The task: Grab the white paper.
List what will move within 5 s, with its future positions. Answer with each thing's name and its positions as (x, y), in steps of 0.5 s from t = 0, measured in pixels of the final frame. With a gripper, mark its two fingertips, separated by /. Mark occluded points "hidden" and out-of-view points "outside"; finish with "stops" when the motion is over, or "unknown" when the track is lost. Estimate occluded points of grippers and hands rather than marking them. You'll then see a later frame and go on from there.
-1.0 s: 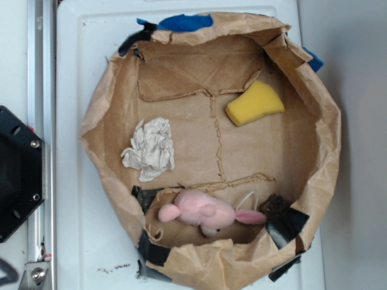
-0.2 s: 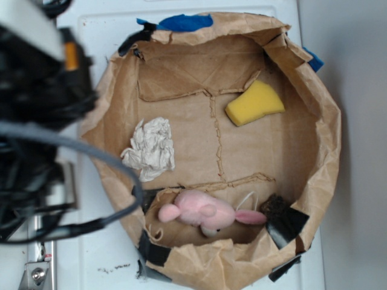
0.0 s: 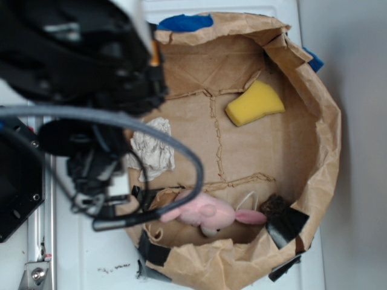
robot's right gripper: (106, 91)/(114, 176) (168, 135)/(164, 210) (169, 136)/(164, 211) (168, 135)/(164, 201) (180, 131)/(175, 192) (162, 135)/(156, 193) (135, 144)/(129, 202) (138, 131)/(140, 193) (143, 128)/(151, 191) (131, 141)/(140, 205) (132, 143)/(137, 207)

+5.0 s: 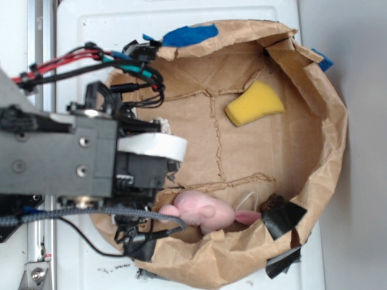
robot's right gripper: (132, 143)/(137, 207) (133, 143)/(138, 207) (196, 110)/(193, 170) (210, 120)/(201, 181) (177, 157)/(166, 214) (160, 151)/(150, 207) (159, 124)/(149, 181) (169, 116)/(163, 170) (176, 118)/(170, 168) (174, 126)/(170, 167) (175, 125)/(170, 166)

